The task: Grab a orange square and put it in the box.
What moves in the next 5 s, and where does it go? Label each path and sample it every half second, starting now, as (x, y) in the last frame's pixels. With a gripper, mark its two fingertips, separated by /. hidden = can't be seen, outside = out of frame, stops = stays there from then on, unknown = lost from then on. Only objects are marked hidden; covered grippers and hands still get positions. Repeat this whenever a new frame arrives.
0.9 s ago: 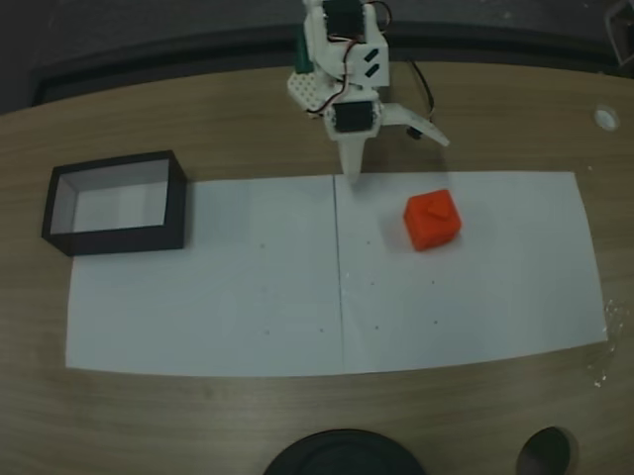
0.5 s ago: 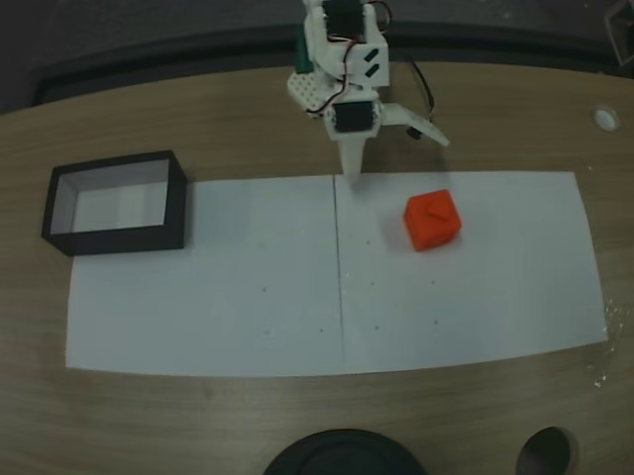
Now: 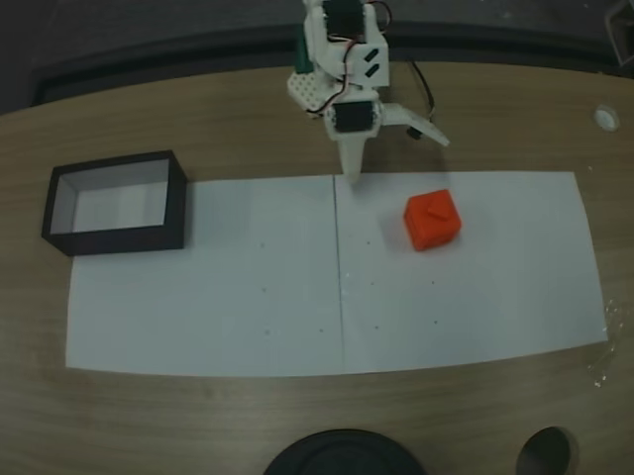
orange cube: (432, 220) (432, 220) (432, 220) (432, 220) (432, 220) (431, 218) (430, 216) (428, 214) (340, 239) (165, 184) (97, 168)
gripper: (358, 201)/(358, 201) (358, 201)/(358, 201) (358, 201)/(358, 201) (376, 210)/(370, 208) (421, 170)/(399, 160) (442, 210)/(411, 161) (450, 221)/(418, 168) (447, 234)/(428, 200) (409, 266)/(402, 236) (66, 168)/(101, 160) (53, 171)/(84, 160)

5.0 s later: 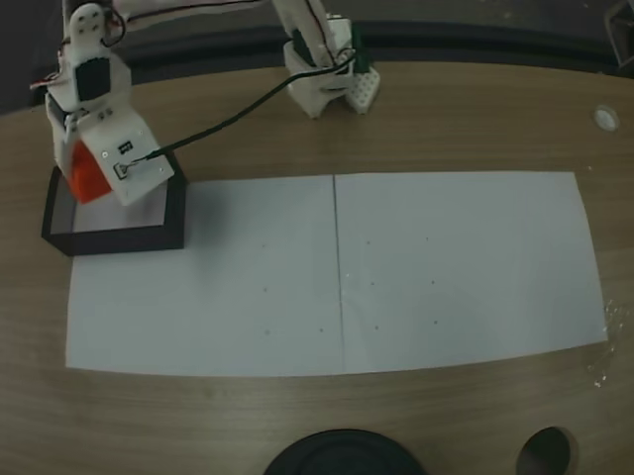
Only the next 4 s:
orange cube: (97, 168) (122, 190) (133, 196) stops
gripper: (53, 171)/(84, 160) (83, 199)/(110, 183) (49, 183)/(103, 159) outside outside outside (366, 33)/(366, 33) (364, 173)/(364, 173) (358, 211)/(358, 211)

